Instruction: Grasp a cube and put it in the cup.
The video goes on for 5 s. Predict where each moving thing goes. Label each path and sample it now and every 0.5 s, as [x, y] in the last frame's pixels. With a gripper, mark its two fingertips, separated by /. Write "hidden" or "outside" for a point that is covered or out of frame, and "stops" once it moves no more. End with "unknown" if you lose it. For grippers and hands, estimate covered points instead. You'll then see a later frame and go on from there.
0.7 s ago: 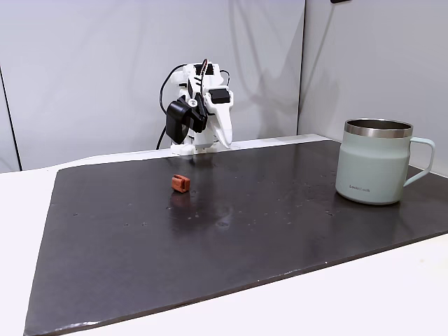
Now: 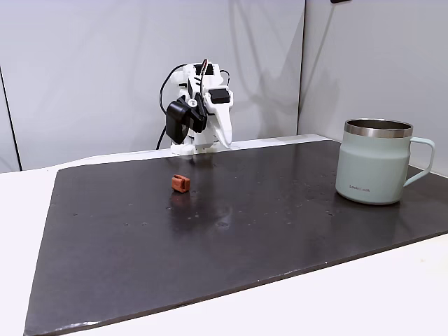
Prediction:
small red cube: [181, 183] [181, 183] [181, 183] [181, 183] [181, 183] [181, 183] [181, 183] [181, 183] [181, 183] [181, 183] [183, 164]
gripper: [227, 150]/[227, 150] [223, 106]/[223, 106] [195, 106]/[195, 106] [194, 122]/[194, 122] [185, 139]/[185, 139] [184, 147]/[165, 152] [180, 163]/[160, 171] [180, 180]/[160, 190] [183, 189]/[164, 201] [184, 190]/[179, 194] [187, 179]/[182, 182]

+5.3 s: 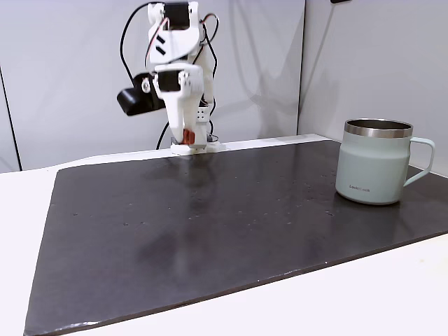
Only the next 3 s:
small red cube: [186, 136] [195, 94] [253, 78] [320, 73] [365, 88] [367, 95] [369, 124]
gripper: [188, 144]/[183, 145] [195, 101]/[190, 99] [254, 76]/[253, 72] [327, 82]/[330, 77] [367, 93]/[373, 89] [363, 93]/[368, 89] [361, 100]/[374, 88]

